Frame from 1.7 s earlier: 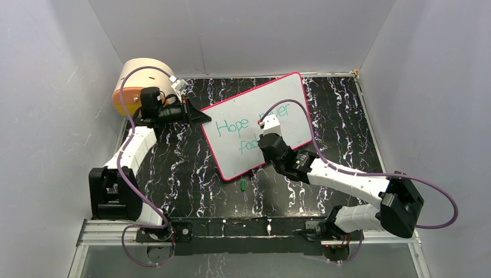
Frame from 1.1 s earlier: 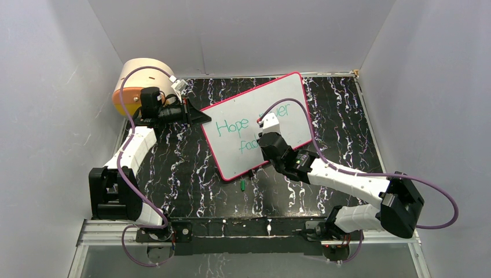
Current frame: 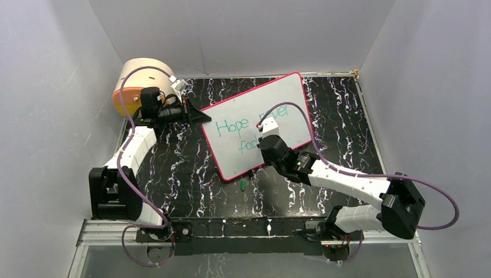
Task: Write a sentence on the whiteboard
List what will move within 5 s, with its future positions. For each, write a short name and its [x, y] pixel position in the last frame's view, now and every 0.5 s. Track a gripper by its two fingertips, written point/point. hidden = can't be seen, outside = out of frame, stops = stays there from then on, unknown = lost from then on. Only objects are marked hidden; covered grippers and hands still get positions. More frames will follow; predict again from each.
robot's right gripper: [265, 149]/[267, 149] [268, 150]/[271, 149] [270, 145]/[272, 144] [271, 141]/[273, 140] [270, 142]/[272, 141] [269, 142]/[271, 141] [268, 143]/[270, 142] [271, 146]/[273, 145] [272, 148]/[274, 147] [270, 149]/[273, 148] [268, 147]/[270, 146]

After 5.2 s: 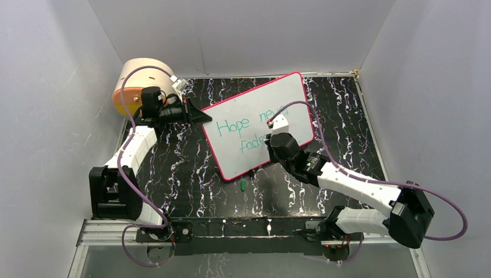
white marker pen: hidden hidden hidden hidden hidden [295, 140] [299, 142] [300, 146] stops
robot's left gripper: [211, 119]/[212, 119] [212, 119]/[213, 119] [212, 119]/[212, 119] [212, 117]/[213, 118] [207, 115]/[214, 118] [197, 113]/[211, 116] [219, 150]/[232, 152] [225, 179]/[244, 182] [232, 183]/[246, 185] [236, 183]/[243, 184] [238, 184]/[242, 185]
robot's right gripper: [269, 146]/[271, 145] [276, 146]/[278, 146] [276, 146]/[278, 145] [281, 144]/[283, 144] [290, 141]/[292, 141] [296, 142]/[298, 142] [300, 145]/[302, 145] [300, 148]/[303, 147] stops

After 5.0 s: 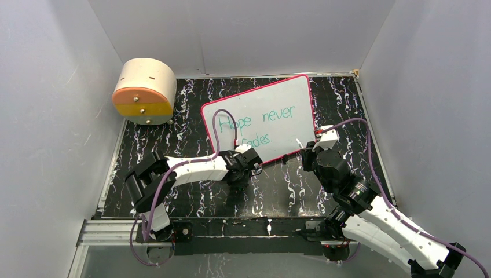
white marker pen: [302, 147] [302, 147] [299, 147] [287, 146] [271, 142] [258, 137] [254, 135] [254, 133] [256, 132] [257, 132] [259, 130]
green marker cap: hidden hidden hidden hidden hidden [235, 119] [239, 118] [240, 119] [243, 119] [245, 119] [248, 117]
robot's left gripper: [238, 184]/[242, 185] [238, 184]/[241, 184] [239, 179]/[242, 179] [236, 159]/[238, 159] [230, 128]/[232, 127] [234, 120]/[237, 118] [237, 118]/[239, 116] [239, 118]/[241, 116] [241, 117]/[243, 116] [243, 118]/[245, 117] [247, 117]/[248, 115]
robot's right gripper: [302, 149]/[305, 149] [302, 149]/[305, 149] [300, 149]/[302, 149] [287, 148]/[289, 147] [272, 145]/[274, 143] [260, 139]/[262, 138] [257, 138]/[259, 136] [257, 137]/[259, 135] [259, 135]/[261, 134] [260, 134]/[262, 132] [261, 131]/[263, 129]

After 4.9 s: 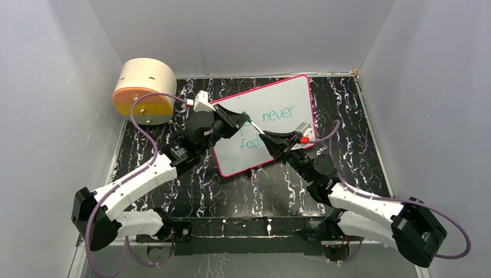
white marker pen: [259, 130] [260, 129] [261, 128] [260, 128] [260, 129] [258, 130] [256, 134] [265, 132] [303, 132] hidden hidden
green marker cap: [248, 118] [249, 117] [250, 117] [251, 119] [250, 119] [249, 121] [247, 125] [257, 122] [299, 122] hidden hidden
robot's left gripper: [247, 117]/[248, 116] [249, 118]/[250, 117] [243, 129]/[251, 123] [241, 118]/[250, 112] [247, 115]/[250, 113] [248, 117]/[250, 116] [247, 121]/[248, 120] [243, 134]/[249, 132] [193, 115]/[205, 111] [160, 135]/[176, 130] [152, 146]/[168, 142]
robot's right gripper: [261, 132]/[263, 130] [260, 129]/[262, 127] [261, 128]/[263, 126] [261, 130]/[263, 129] [260, 132]/[262, 130] [259, 132]/[261, 130] [257, 135]/[259, 134] [264, 133]/[266, 132] [300, 131]/[302, 131] [328, 147]/[330, 148] [323, 162]/[325, 163]

